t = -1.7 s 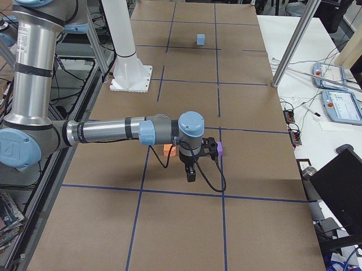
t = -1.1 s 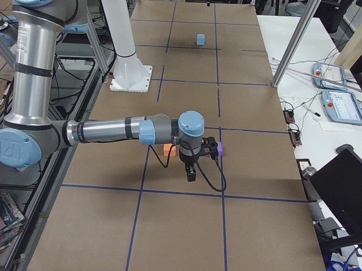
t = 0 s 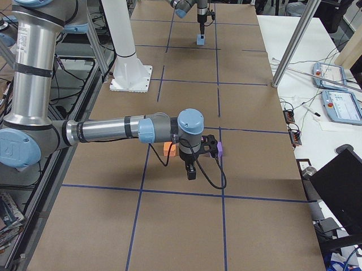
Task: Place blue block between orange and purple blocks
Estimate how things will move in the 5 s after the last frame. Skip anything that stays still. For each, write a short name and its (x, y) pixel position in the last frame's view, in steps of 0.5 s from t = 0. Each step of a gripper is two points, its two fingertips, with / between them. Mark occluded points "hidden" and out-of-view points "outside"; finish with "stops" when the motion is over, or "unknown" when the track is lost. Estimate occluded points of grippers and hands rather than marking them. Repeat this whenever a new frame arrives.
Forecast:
light blue block: (201, 40) (201, 40) (201, 43) (201, 56) (200, 63) (198, 71) (196, 77) (196, 77) hidden hidden (196, 77)
robot's left gripper: (202, 36)/(202, 41) (199, 41)/(199, 46) (200, 42)/(200, 45) (200, 56)/(199, 60) (197, 73)/(197, 78) (194, 77)/(194, 83) (202, 60)/(202, 68) (214, 28)/(212, 35) (213, 2)/(210, 7) outside/(200, 3) outside/(196, 1)
robot's right gripper: (187, 159)/(190, 177) (186, 159)/(190, 178) (186, 159)/(190, 178) (186, 159)/(190, 178) (187, 160)/(190, 178) (187, 159)/(190, 178) (188, 156)/(192, 174) (193, 137)/(196, 154) (199, 112)/(202, 128) (195, 94)/(196, 107) (190, 76)/(191, 88)

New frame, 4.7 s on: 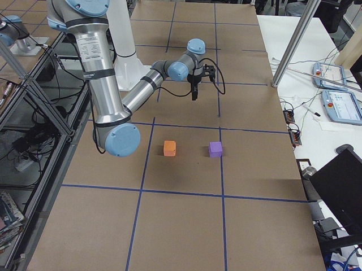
light blue block: hidden (196, 77) (196, 77) (196, 77) (196, 77) (198, 77) (200, 76) (198, 92) (194, 112) (191, 132) (189, 144)
robot's right gripper: (193, 88)/(194, 100) (191, 72)/(191, 82) (196, 64)/(195, 73) (196, 69)/(197, 77) (195, 73)/(195, 81) (195, 75)/(195, 82) (197, 74)/(197, 79) (200, 82)/(200, 87) (192, 109)/(193, 116) (189, 131)/(189, 139) (186, 140)/(187, 149)

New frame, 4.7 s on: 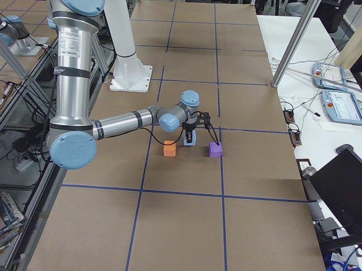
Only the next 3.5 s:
light blue block: (189, 138) (188, 146) (187, 152) hidden hidden hidden hidden hidden
robot's right gripper: (188, 134)/(189, 143) (186, 144)/(187, 152) (191, 144)/(192, 158) (194, 155)/(197, 172) (182, 174)/(185, 194) (180, 176)/(182, 196) stops

